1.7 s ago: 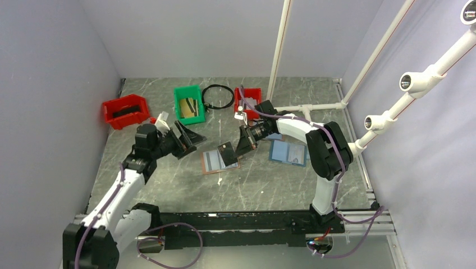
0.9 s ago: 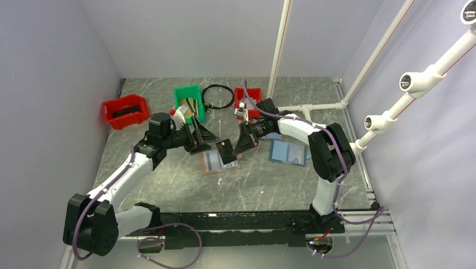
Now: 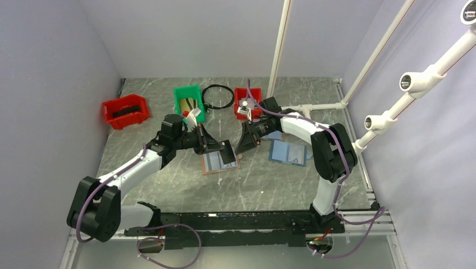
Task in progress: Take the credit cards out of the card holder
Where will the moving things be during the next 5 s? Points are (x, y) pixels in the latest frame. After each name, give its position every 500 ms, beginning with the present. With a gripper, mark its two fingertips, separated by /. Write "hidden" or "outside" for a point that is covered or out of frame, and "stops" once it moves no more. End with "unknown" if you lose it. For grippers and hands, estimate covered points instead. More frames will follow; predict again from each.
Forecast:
black credit card: (227, 152) (204, 146) (191, 138) (165, 109) (136, 106) (132, 108) (131, 110) hidden (130, 110) stops
robot's left gripper: (224, 147)/(224, 147) (202, 141)/(202, 141) (190, 134)/(190, 134) (171, 107)/(171, 107) (130, 103)/(130, 103) (126, 101)/(126, 101) (121, 109)/(123, 102) (119, 116)/(133, 100) (175, 150)/(184, 141) (199, 164)/(203, 158) (202, 165)/(209, 157)
robot's right gripper: (235, 153)/(235, 152) (254, 151)/(259, 143) (264, 153)/(268, 143) (262, 143)/(266, 133) (258, 136)/(263, 127) (257, 135)/(261, 126) (257, 138)/(261, 129) (251, 151)/(253, 140) (238, 166)/(238, 158) (224, 164)/(225, 163) (225, 163)/(227, 162)

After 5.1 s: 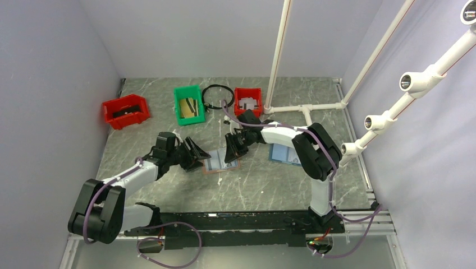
robot's left gripper: (203, 163)/(210, 156) (204, 167)/(211, 159) (210, 161)/(215, 155) (215, 158)/(220, 152) (219, 157)/(224, 151) (219, 156)/(225, 150) (221, 155)/(226, 149) (214, 154)/(221, 147) (212, 157)/(218, 149) stops

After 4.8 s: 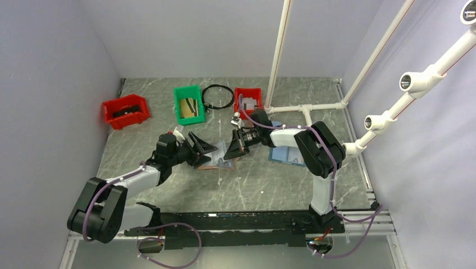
silver credit card: (224, 156) (226, 156) (227, 157) (227, 157) (227, 157) (227, 156) (224, 156) (213, 159) (204, 155) (188, 150) (198, 143)
robot's left gripper: (211, 158)/(217, 148) (209, 165)/(216, 155) (211, 164)/(217, 153) (213, 162)/(219, 153) (217, 159)/(222, 151) (221, 157)/(222, 156) (218, 156)/(218, 156) (209, 159)/(209, 159) (192, 150)/(192, 150) (184, 146)/(184, 146) (196, 141)/(196, 141)
robot's right gripper: (224, 158)/(224, 158) (228, 163)/(228, 163) (227, 162)/(231, 161) (231, 159)/(232, 159) (232, 158)/(232, 158) (231, 158)/(231, 158) (231, 158)/(232, 158) (228, 159)/(231, 158) (217, 158)/(221, 156) (206, 162)/(210, 160) (219, 142)/(219, 133)

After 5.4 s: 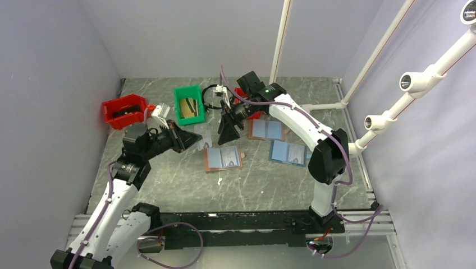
silver credit card: (203, 137) (206, 132) (209, 128) (223, 116) (242, 100) (244, 102) (246, 104) hidden (248, 104) stops
robot's left gripper: (201, 136)/(201, 136) (205, 132)/(205, 132) (201, 131)/(206, 132) (170, 143)/(187, 137) (167, 150)/(185, 143) (167, 150)/(185, 143) (168, 150)/(186, 142) (185, 150)/(199, 143) (207, 159)/(216, 152) (218, 163)/(225, 158) (220, 164)/(227, 159)
robot's right gripper: (218, 144)/(218, 134) (214, 145)/(213, 139) (212, 141)/(212, 140) (225, 126)/(226, 125) (247, 109)/(247, 109) (251, 104)/(251, 103) (250, 107)/(253, 106) (246, 108)/(250, 105) (240, 144)/(243, 141) (232, 160)/(234, 159) (233, 159)/(236, 158)

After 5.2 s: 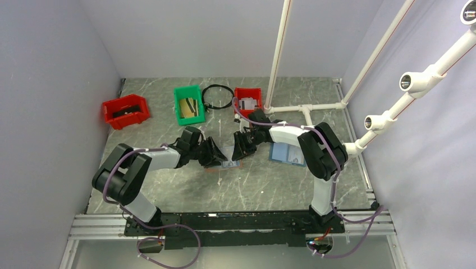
brown card holder: (223, 159) (223, 158) (222, 159) (218, 161) (216, 163) (214, 165) stops
silver credit card: (230, 157) (229, 156) (226, 156) (221, 159) (219, 160) (216, 162) (213, 164) (208, 168) (206, 167) (205, 155) (215, 155)
robot's left gripper: (221, 163)/(227, 159) (222, 162)/(227, 159) (223, 161)/(223, 161) (218, 163)/(218, 163) (216, 163)/(216, 163) (212, 166)/(212, 166) (209, 170)/(209, 170) (206, 172)/(206, 172) (202, 171)/(202, 171) (201, 161)/(201, 161) (211, 160)/(211, 160)
robot's right gripper: (233, 159)/(236, 159) (232, 159)/(234, 159) (231, 160)/(233, 159) (230, 160)/(232, 159) (229, 160)/(231, 159) (226, 161)/(228, 161) (225, 162)/(228, 161) (225, 162)/(228, 161) (224, 163)/(228, 161) (225, 158)/(229, 148) (231, 144)/(228, 130)

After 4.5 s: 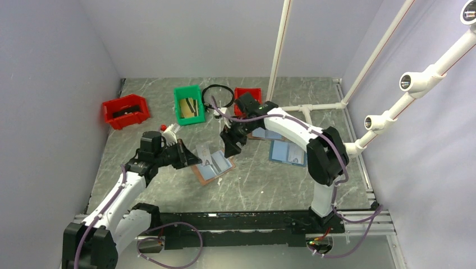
silver credit card: (205, 155) (216, 155) (222, 155) (225, 155) (233, 136) (242, 112) (247, 102) stops
robot's left gripper: (201, 161)/(201, 161) (212, 160)/(212, 160) (219, 161)/(219, 161) (222, 159)/(222, 159) (208, 153)/(220, 157) (188, 154)/(207, 154) (185, 156)/(203, 155) stops
robot's right gripper: (225, 157)/(229, 146) (232, 145)/(228, 131) (232, 153)/(227, 140) (229, 153)/(227, 147) (229, 146)/(229, 146) (242, 109)/(242, 109) (246, 99)/(246, 99) (246, 102)/(246, 101) (244, 102)/(244, 102) (244, 102)/(244, 102) (248, 98)/(250, 93)

